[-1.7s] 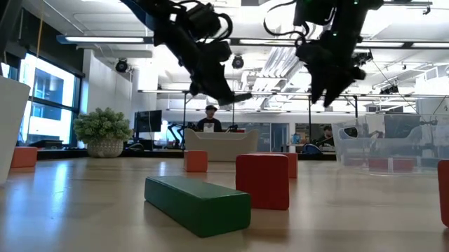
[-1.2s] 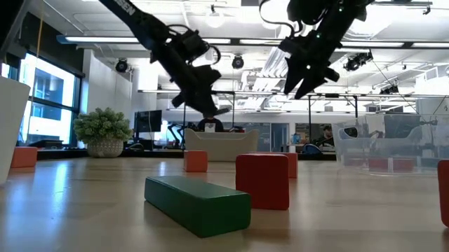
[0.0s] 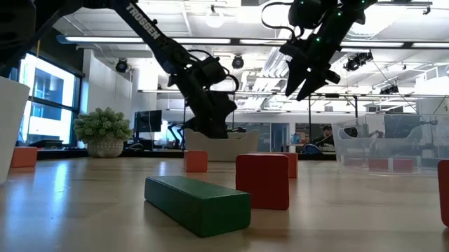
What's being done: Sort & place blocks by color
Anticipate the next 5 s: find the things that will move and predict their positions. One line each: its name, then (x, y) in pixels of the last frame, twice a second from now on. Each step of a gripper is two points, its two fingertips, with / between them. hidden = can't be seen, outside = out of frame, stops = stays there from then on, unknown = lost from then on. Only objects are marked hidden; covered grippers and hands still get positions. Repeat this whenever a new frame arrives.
robot's left gripper: (220, 141)/(224, 140) (219, 140)/(226, 138) (226, 120)/(233, 118) (219, 90)/(225, 87) (198, 48)/(202, 43) (177, 20)/(182, 10) (161, 33)/(170, 25) (155, 46)/(165, 40) stops
robot's right gripper: (287, 98)/(297, 102) (287, 98)/(297, 102) (286, 96)/(295, 102) (283, 87)/(292, 96) (278, 69)/(285, 82) (257, 35)/(259, 54) outside/(239, 18) outside (260, 7)/(232, 19) (290, 75)/(243, 75) (297, 117)/(239, 111)

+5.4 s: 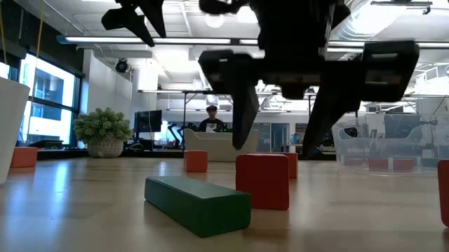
red block: (262, 181) (262, 181) (259, 180) (225, 122) (213, 68) (217, 56) (213, 47) (212, 38) (215, 36) stops
robot's left gripper: (154, 46)/(165, 40) (154, 46)/(165, 40) (154, 46)/(165, 40) (154, 44)/(165, 36) (153, 42)/(164, 31) (153, 51)/(165, 40) (160, 50)/(170, 34) (184, 36)/(193, 19) (204, 45)/(213, 29) (210, 43)/(218, 29) (212, 40)/(215, 33)
robot's right gripper: (304, 154)/(242, 146) (305, 181)/(243, 171) (286, 177)/(260, 174) (243, 127)/(229, 123) (227, 72)/(221, 70) (229, 59)/(226, 56) (220, 54)/(221, 52) (219, 43)/(223, 41) (221, 43)/(226, 41) stops

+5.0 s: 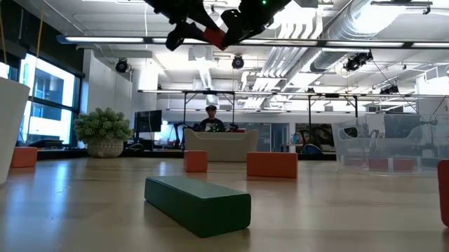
red block: (216, 39) (185, 35) (154, 32) (107, 18) hidden hidden hidden hidden hidden hidden hidden
robot's left gripper: (212, 40)/(215, 33) (205, 47)/(208, 41) (169, 43)/(171, 36) (113, 25)/(113, 15) outside outside outside outside outside outside (37, 27)/(42, 16)
robot's right gripper: (222, 45)/(227, 43) (226, 42)/(238, 36) (233, 37)/(245, 30) (221, 40)/(231, 36) (217, 41)/(226, 39) (217, 42)/(227, 40) (221, 49)/(230, 46) (225, 54)/(233, 51) (225, 54)/(233, 51) (223, 53)/(232, 52) (217, 48)/(229, 56)

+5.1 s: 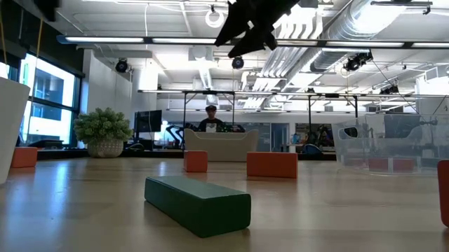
orange block: (196, 161) (196, 161) (196, 161) (196, 161) (196, 161) (196, 161) (196, 161) (197, 161) (201, 160) (227, 135) (257, 107)
robot's left gripper: (64, 26)/(70, 16) (112, 26)/(118, 23) (115, 34)/(119, 35) (124, 44)/(127, 43) (127, 60)/(130, 58) (126, 84)/(130, 82) (140, 85)/(145, 83) (152, 90)/(157, 89) (156, 87)/(162, 86) (156, 87)/(162, 86) (159, 87)/(167, 84)
robot's right gripper: (216, 46)/(229, 57) (208, 34)/(223, 50) (204, 15)/(218, 34) (193, 29)/(211, 43) (185, 71)/(208, 85) (180, 103)/(206, 114) (177, 130)/(206, 140) (182, 156)/(213, 162) (196, 167)/(209, 169) (222, 144)/(232, 144) (263, 109)/(270, 106)

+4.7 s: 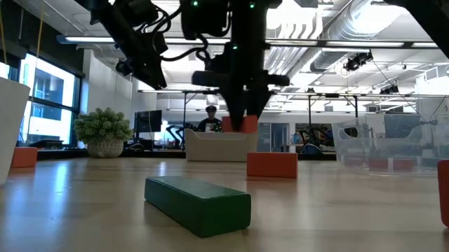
orange block: (239, 124) (269, 96) (316, 93) (363, 105) (395, 135) (402, 145) (401, 148) stops
robot's left gripper: (156, 87)/(163, 86) (164, 84)/(171, 81) (173, 79)/(180, 74) (186, 68)/(192, 60) (196, 55)/(202, 45) (188, 60)/(194, 48) (152, 82)/(161, 72) (146, 80)/(155, 69) (183, 44)/(187, 26) (200, 3)/outside outside
robot's right gripper: (239, 130)/(247, 128) (277, 100)/(282, 95) (318, 101)/(323, 96) (368, 110)/(374, 108) (402, 145)/(408, 144) (408, 153)/(414, 151) (405, 153)/(412, 151) (391, 145)/(399, 143) (366, 118)/(377, 119) (330, 87)/(346, 93) (322, 82)/(341, 88)

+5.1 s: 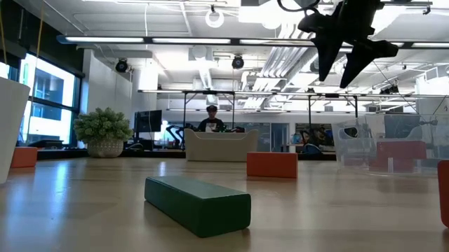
green block: (198, 204) (198, 204) (198, 204) (198, 204) (198, 204) (195, 205) (198, 194) (221, 138) (244, 81) (236, 92) (219, 101)
robot's left gripper: outside (218, 20)/(201, 9) (234, 67)/(206, 63) (240, 116)/(206, 121) (235, 145)/(191, 156) (234, 179)/(190, 197) (211, 199)/(192, 206) (219, 155)/(208, 156) (244, 91)/(242, 89) (231, 95)/(232, 95) (212, 100)/(214, 100)
robot's right gripper: (322, 82)/(341, 88) (320, 82)/(339, 88) (319, 82)/(338, 88) (316, 82)/(335, 88) (315, 81)/(334, 87) (313, 80)/(332, 87) (312, 80)/(331, 87) (312, 80)/(330, 86) (314, 81)/(332, 87) (315, 81)/(331, 86) (311, 80)/(326, 85)

